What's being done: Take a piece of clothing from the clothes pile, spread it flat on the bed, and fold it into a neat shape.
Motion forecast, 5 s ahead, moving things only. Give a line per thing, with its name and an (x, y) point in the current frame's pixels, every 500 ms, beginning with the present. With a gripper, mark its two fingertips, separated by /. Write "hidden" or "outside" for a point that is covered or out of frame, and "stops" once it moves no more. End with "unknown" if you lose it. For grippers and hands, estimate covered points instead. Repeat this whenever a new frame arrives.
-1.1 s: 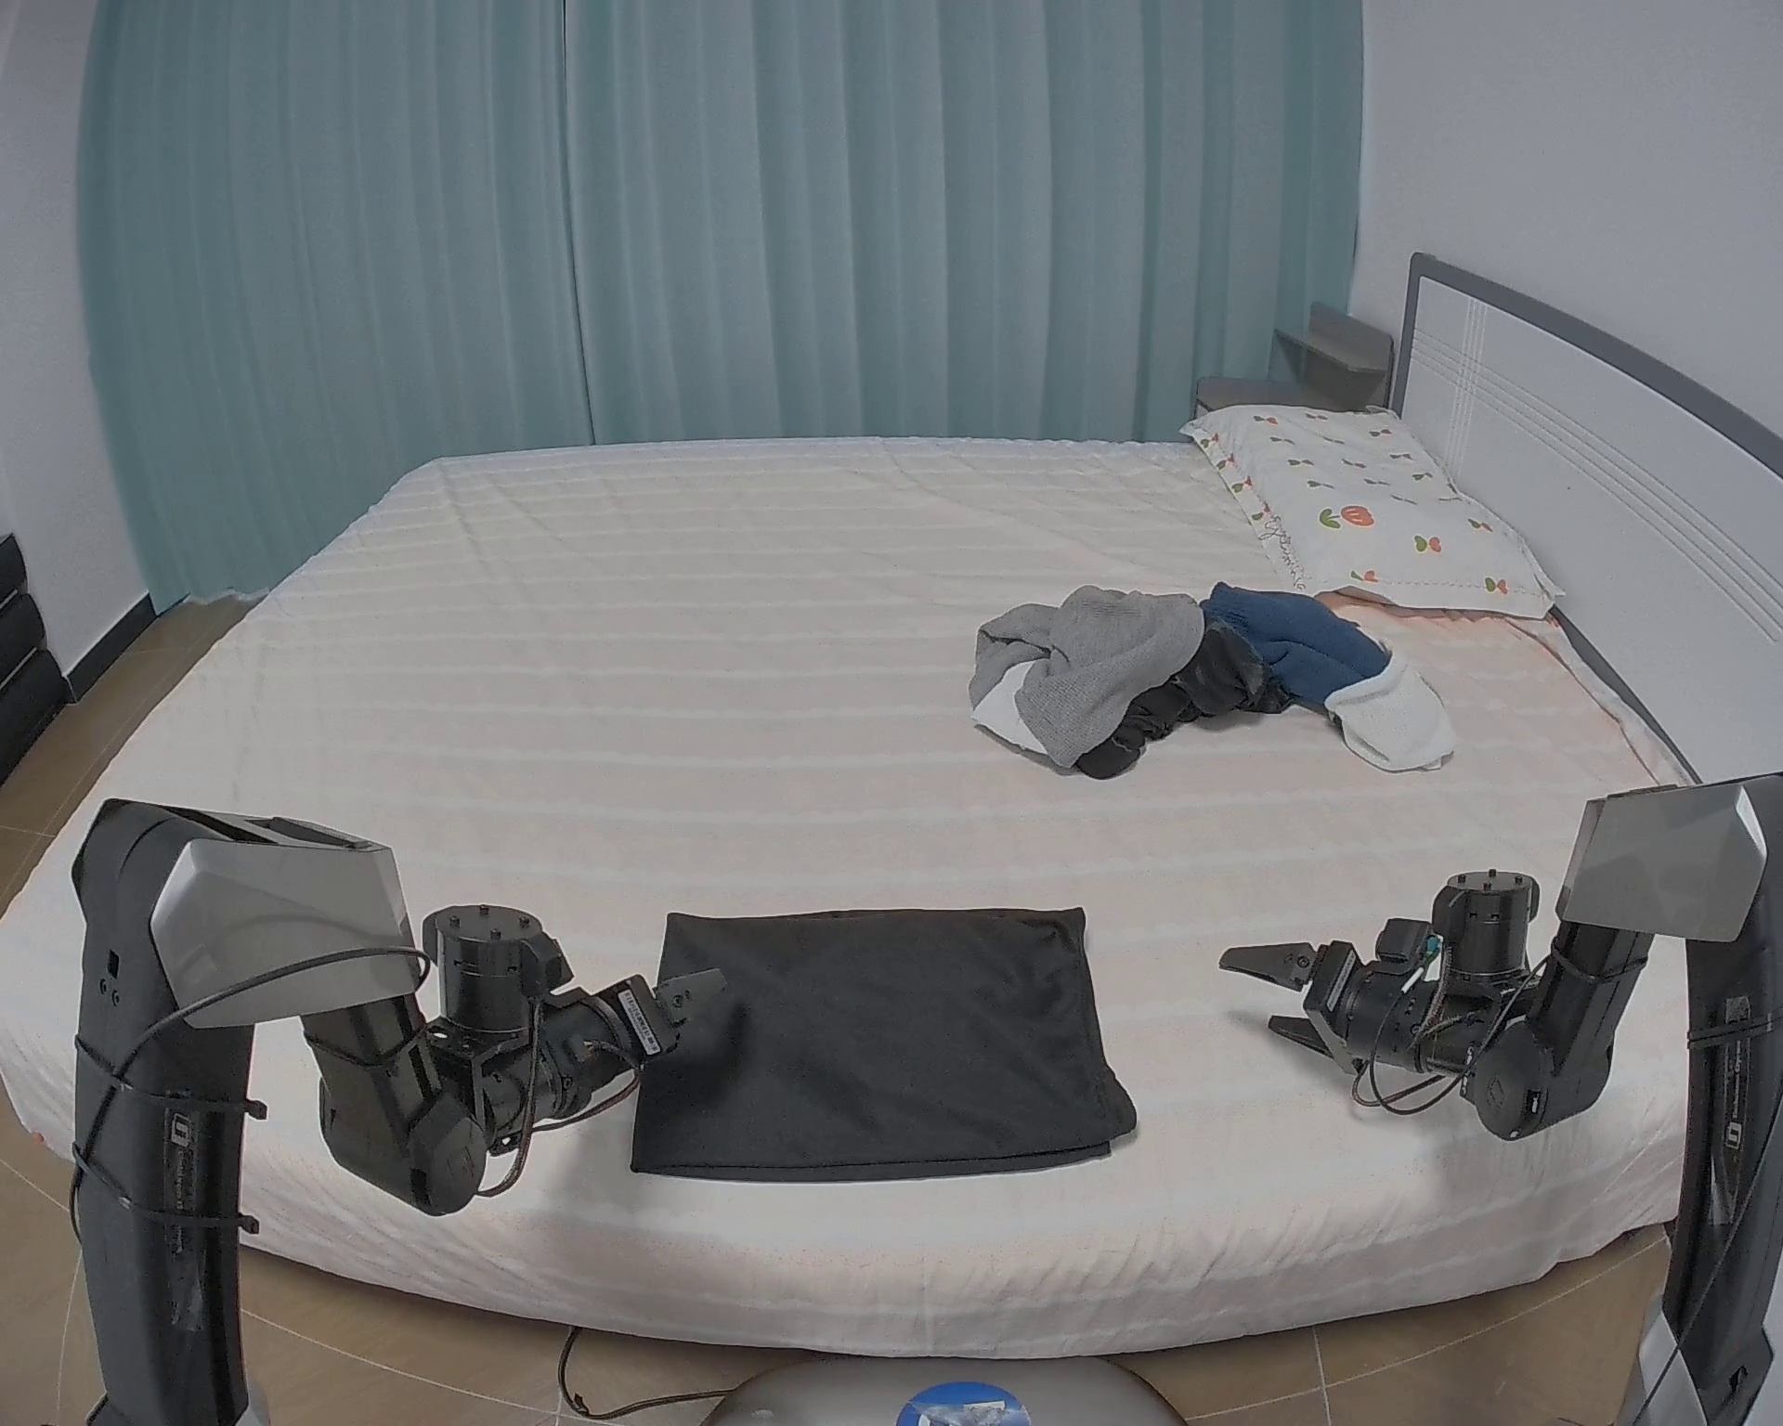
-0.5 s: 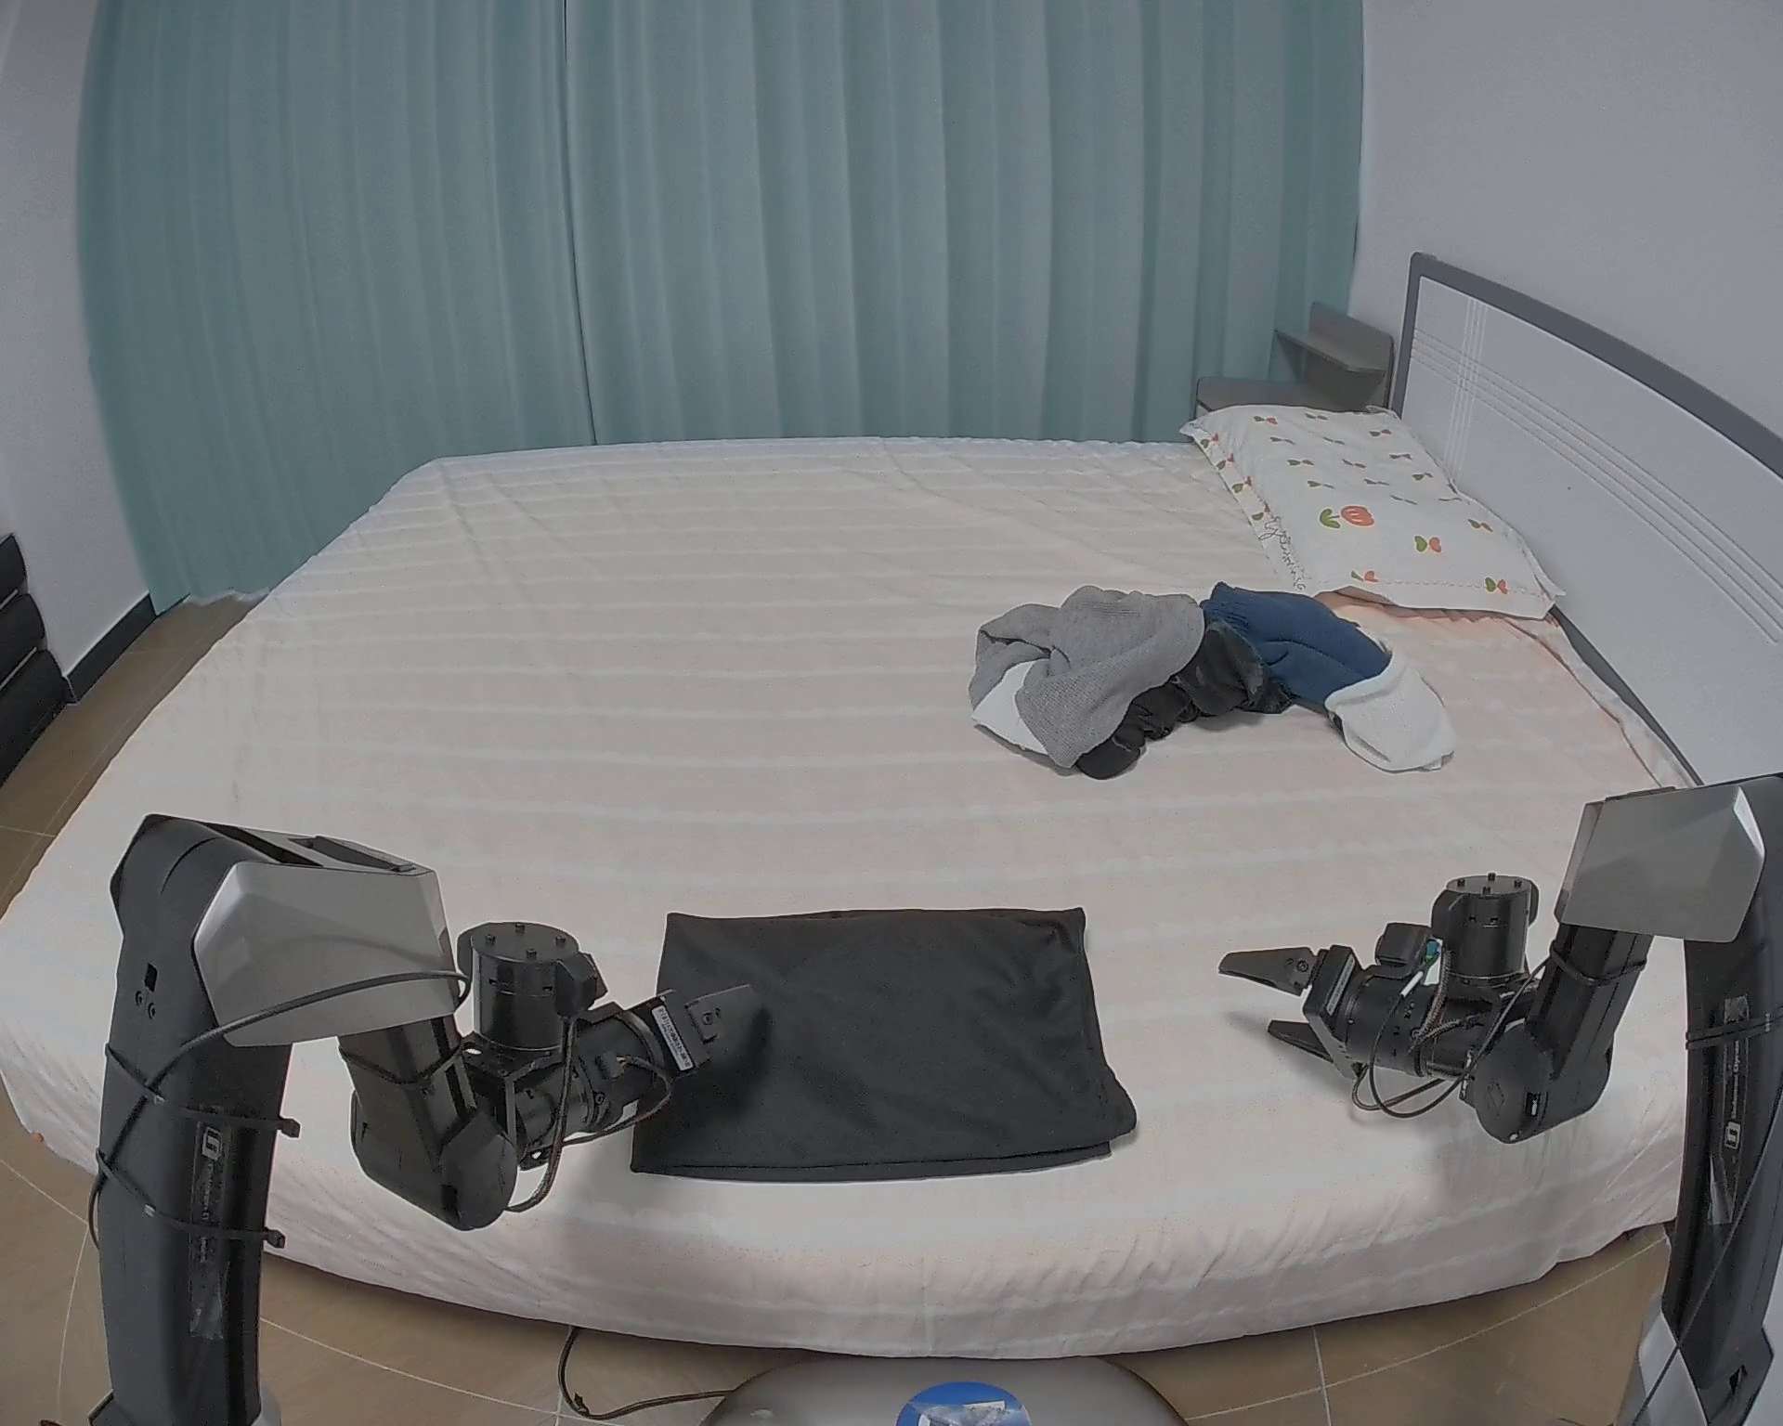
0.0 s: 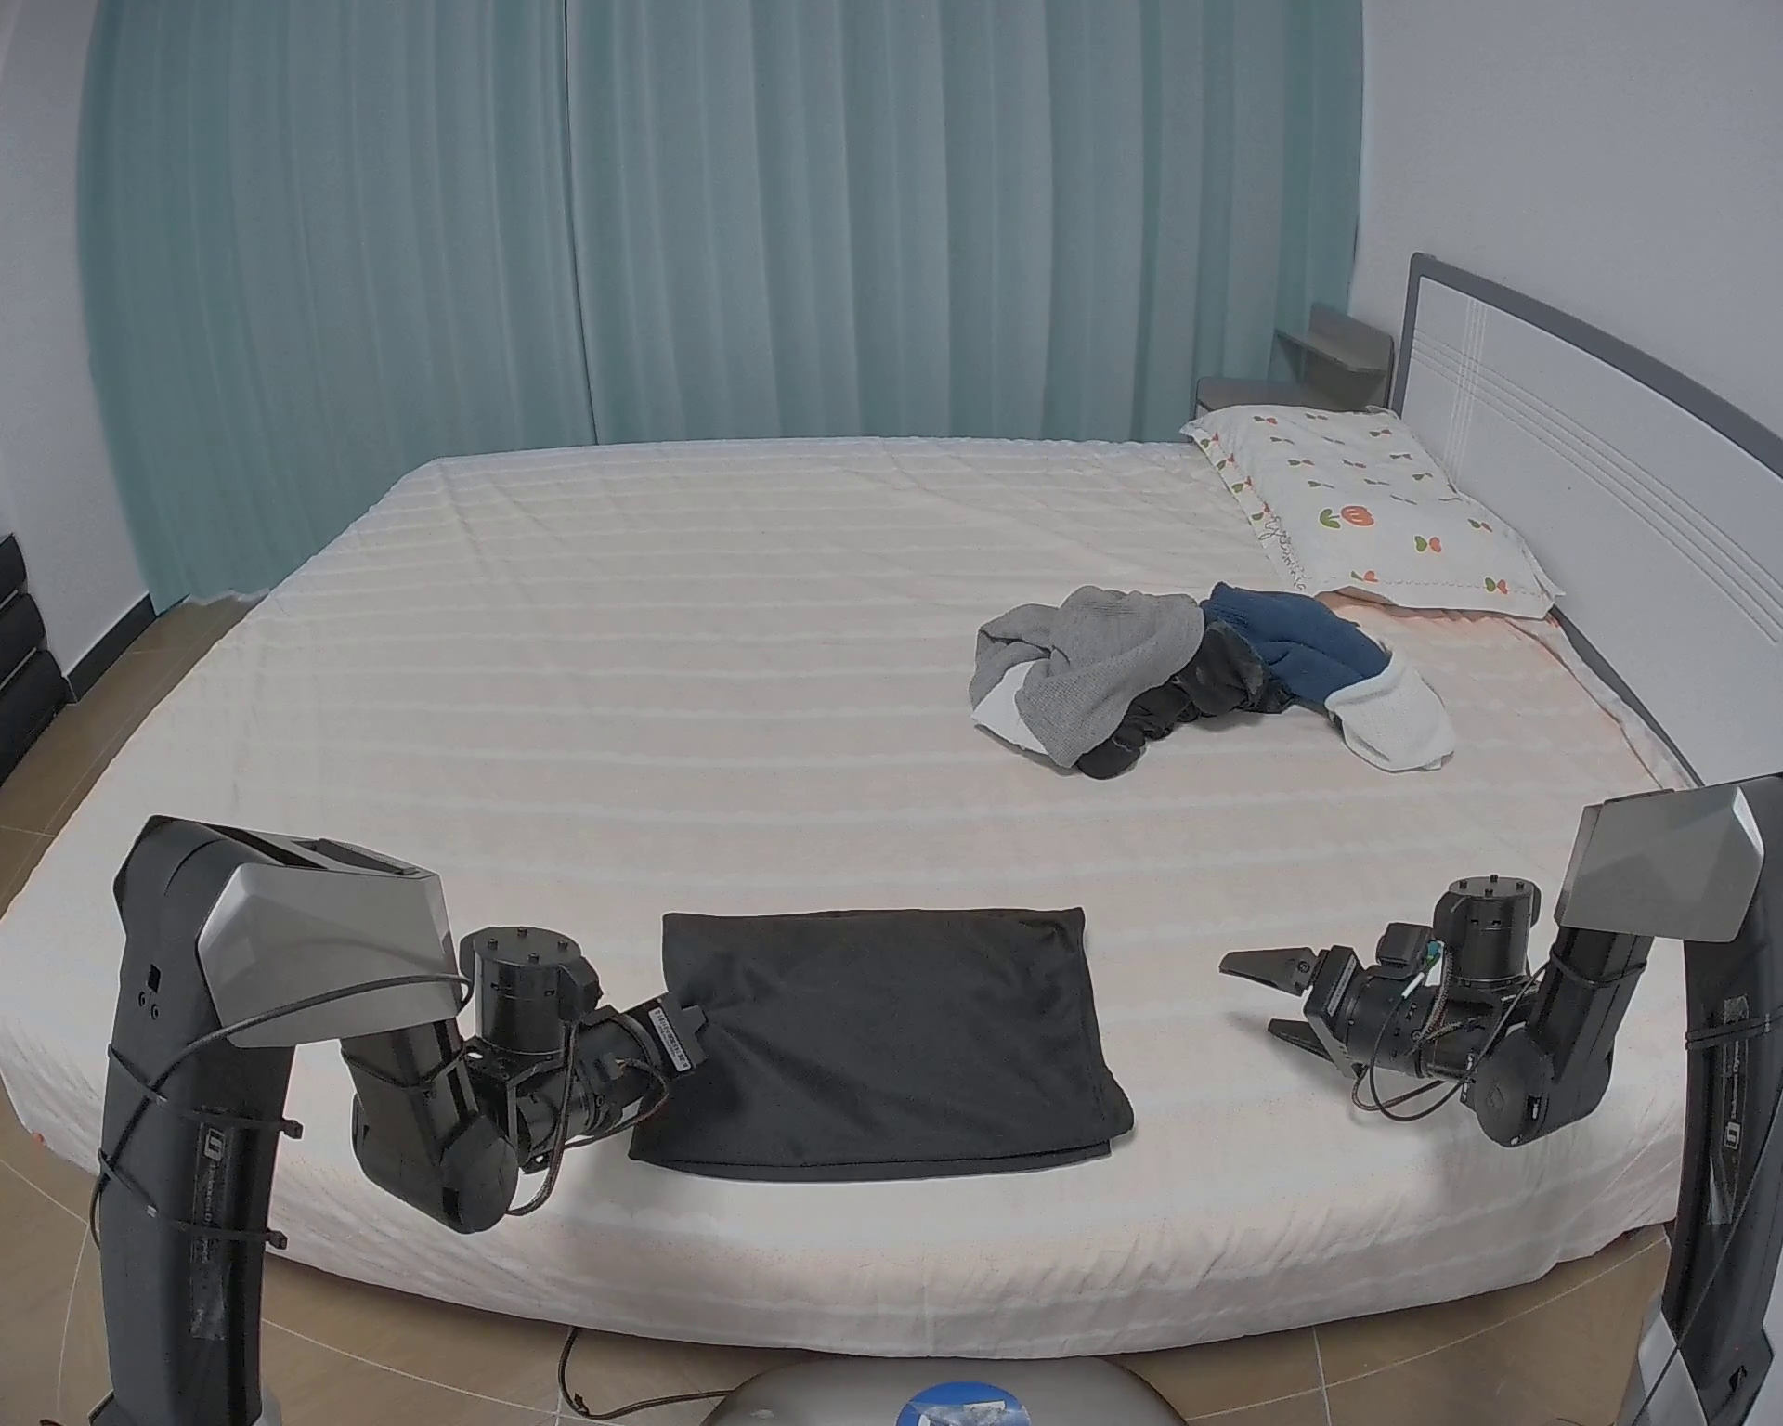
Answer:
folded black garment: (875, 1044) (870, 1044) (869, 1046) (885, 1053) (892, 1059) (894, 1064) (896, 1078) stops
robot's left gripper: (691, 1018)/(698, 1015) (684, 1022)/(691, 1019) (680, 1021)/(687, 1017) (671, 1021)/(677, 1017) (664, 1023)/(670, 1020) (663, 1027)/(670, 1024) (669, 1044)/(675, 1041) (660, 1068)/(697, 1050) (607, 1074)/(701, 1023) (533, 998)/(637, 959) (415, 897)/(532, 853)
robot's right gripper: (1229, 950)/(1274, 1012) (1229, 953)/(1275, 1014) (1228, 956)/(1274, 1017) (1228, 955)/(1274, 1016) (1228, 956)/(1274, 1017) (1228, 954)/(1273, 1016) (1207, 969)/(1256, 1027) (1207, 972)/(1255, 1030) (1194, 972)/(1247, 1030) (1207, 931)/(1292, 963) (1331, 863)/(1433, 856)

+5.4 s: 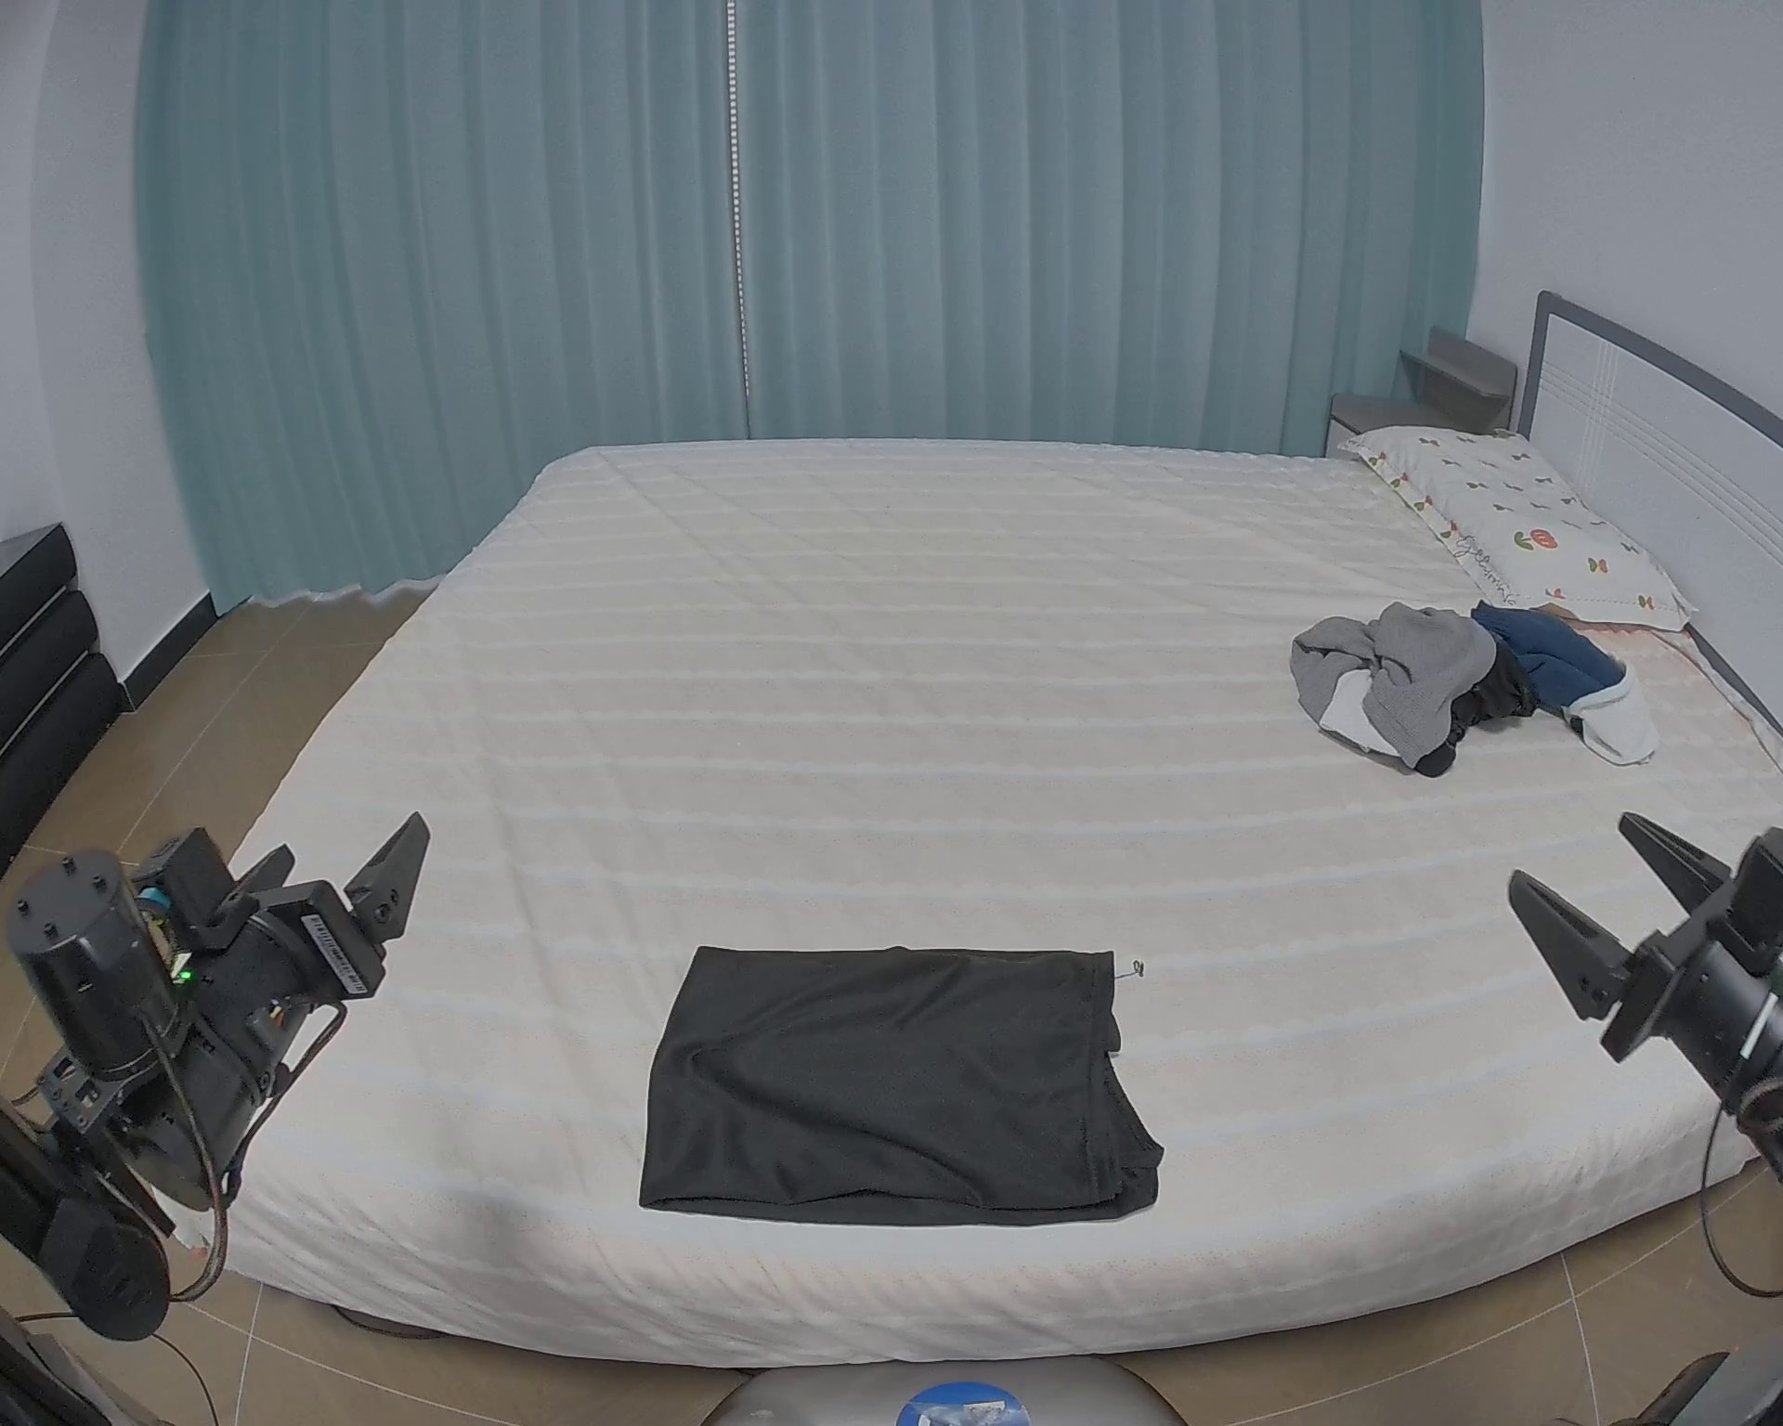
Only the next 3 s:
robot's left gripper: (284, 859)/(412, 829) (156, 911)/(287, 898) outside/(116, 1053) outside/(95, 1159) (91, 1169)/(238, 1283) (100, 1178)/(232, 1279) (88, 1186)/(212, 1257)
robot's right gripper: (1531, 864)/(1636, 816) (1676, 1049)/(1772, 967) (1734, 1162)/outside (1749, 1161)/outside (1670, 1206)/(1774, 1119) (1665, 1210)/(1765, 1132) (1675, 1198)/(1769, 1135)

